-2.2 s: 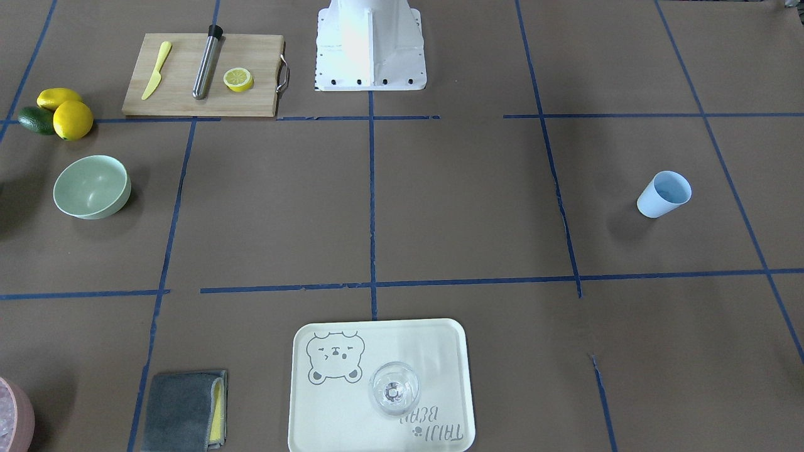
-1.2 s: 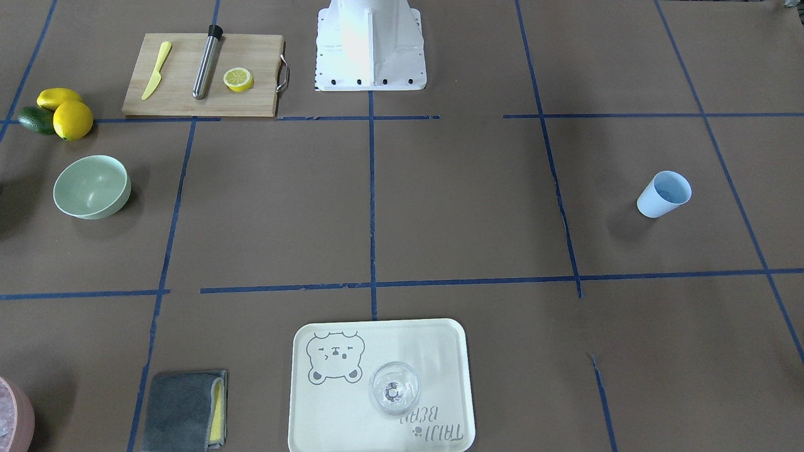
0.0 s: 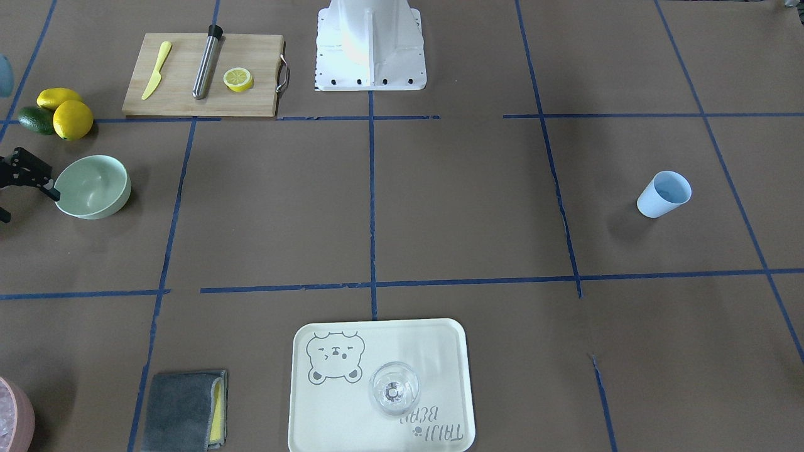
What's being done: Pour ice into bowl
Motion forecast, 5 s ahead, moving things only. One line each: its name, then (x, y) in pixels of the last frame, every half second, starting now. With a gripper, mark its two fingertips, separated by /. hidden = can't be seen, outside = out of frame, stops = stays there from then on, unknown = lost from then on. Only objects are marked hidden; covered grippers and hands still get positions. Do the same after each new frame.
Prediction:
green bowl: (92, 187) (110, 190) (127, 192) (145, 195) (259, 197) (374, 200) (394, 201) (415, 201) (430, 202) stops
robot's right gripper: (57, 200)/(12, 220) (82, 193)/(50, 207) (78, 198)/(75, 200) (118, 211)/(116, 212) (240, 217)/(238, 218) (347, 212)/(345, 213) (393, 215)/(391, 215) (404, 211)/(388, 214) (386, 225)/(337, 231) (235, 248)/(177, 266) outside

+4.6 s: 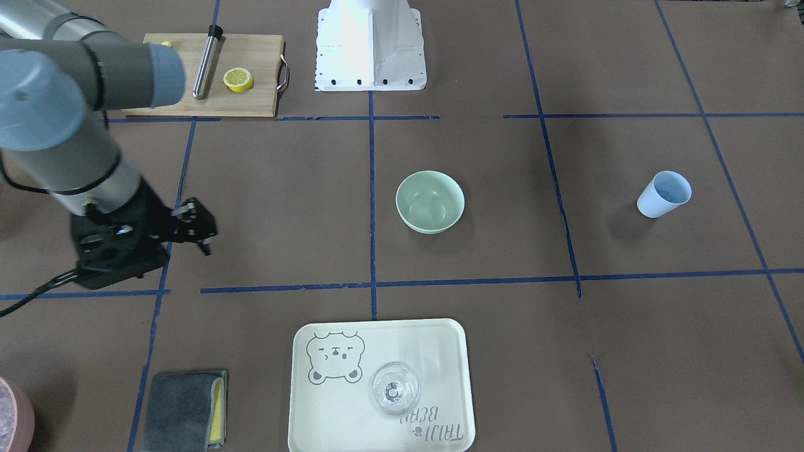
robot's left gripper: outside outside outside outside/(749, 170) (755, 167)/(704, 159) (715, 163)/(671, 159) (708, 164)/(665, 163) (684, 172)/(642, 172) (675, 182)/(634, 183) (685, 192)/(644, 195) (691, 201)/(650, 206)
robot's right gripper: (213, 251)/(153, 271) outside outside outside stops

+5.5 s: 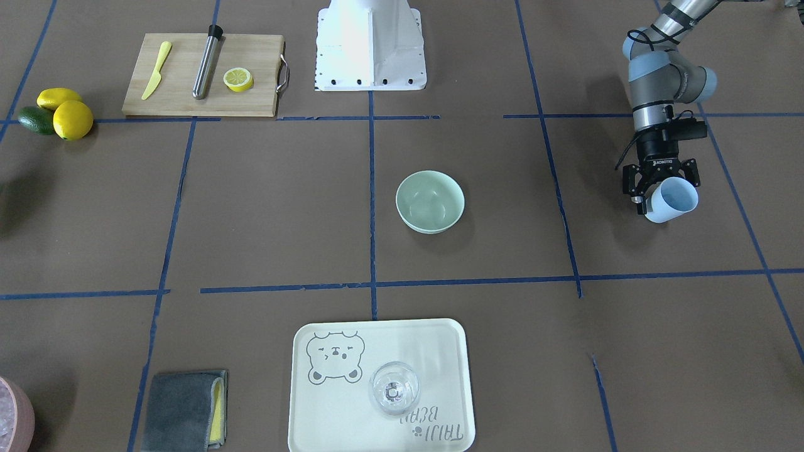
light blue cup: (671, 200) (662, 199) (653, 197) (622, 194) (585, 190) (545, 190) (503, 191) (477, 191) stops
ice cubes: hidden hidden (649, 201) (621, 198) (585, 194) hidden hidden hidden hidden hidden hidden
robot's left gripper: (684, 209)/(644, 214) (684, 213)/(648, 217) (667, 214)/(637, 216) (643, 206)/(607, 203) (603, 212)/(565, 208) (556, 230)/(522, 228) (507, 221)/(481, 222) (489, 210)/(470, 212) (486, 208)/(473, 212) (481, 205)/(477, 212) (479, 210)/(481, 215)

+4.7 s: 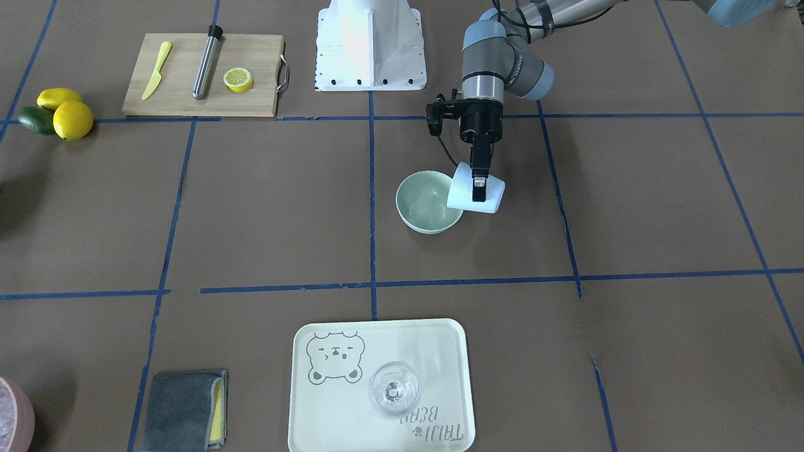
light blue cup: (476, 190) (475, 194) (472, 194) (469, 194) (467, 188) (463, 177) (456, 154) (447, 133) (472, 143) (545, 160) (637, 180)
robot's left gripper: (479, 206)/(479, 212) (478, 211)/(481, 216) (470, 209)/(478, 215) (467, 209)/(478, 214) (466, 208)/(477, 214) (465, 190)/(468, 201) (469, 175)/(445, 182) (455, 161)/(418, 147) (465, 167)/(431, 149) (565, 198)/(530, 188) (660, 205)/(628, 202)

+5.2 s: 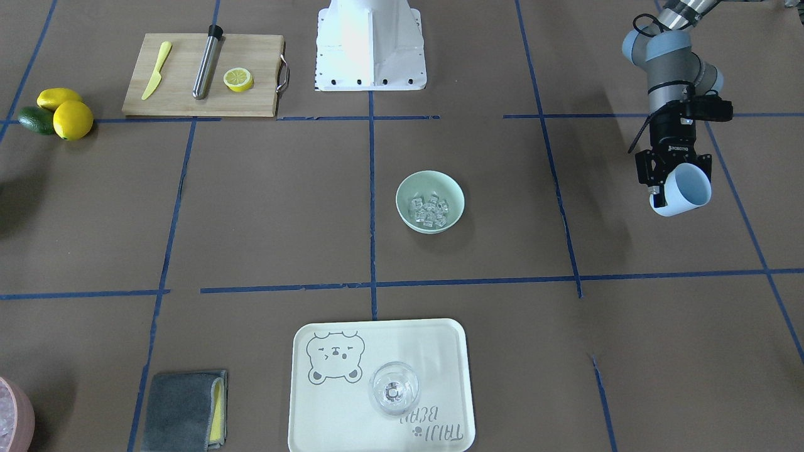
light blue cup: (681, 190) (684, 193) (686, 197) (675, 196) (664, 195) stops
robot's left gripper: (689, 208)/(658, 207) (714, 209)/(684, 211) (697, 212)/(667, 214) (679, 212)/(650, 213) (677, 209)/(643, 210) (689, 201)/(647, 202) (707, 188)/(663, 185) (745, 198)/(692, 192) outside/(794, 198) outside outside

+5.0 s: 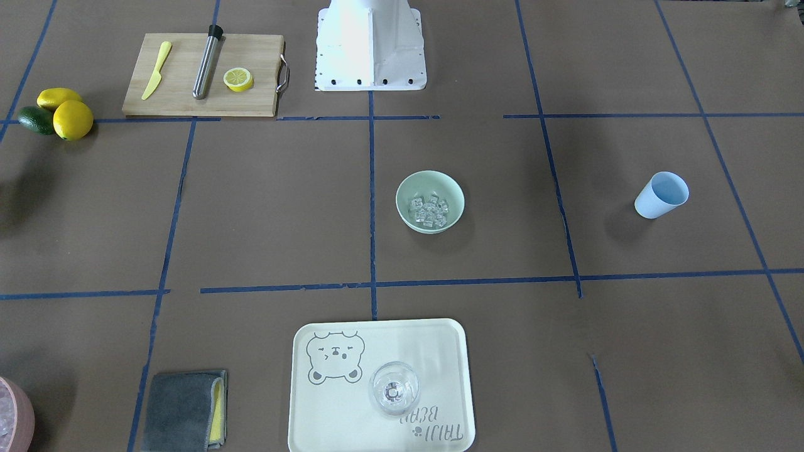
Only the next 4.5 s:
green bowl: (430, 202) (430, 202) (430, 202) (430, 202) (430, 202) (430, 202) (432, 204) (425, 203) (383, 205) (266, 218)
ice cubes: (428, 211) (428, 211) (428, 211) (428, 211) (428, 211) (428, 211) (431, 212) (424, 210) (384, 212) (274, 225)
robot's right gripper: outside (34, 223)/outside (197, 203)/(143, 232) (321, 194)/(271, 212) (403, 204)/(357, 213) (419, 209)/(381, 216) (411, 211)/(393, 214) (405, 210)/(403, 210) (365, 213)/(363, 214) (244, 234)/(242, 234)

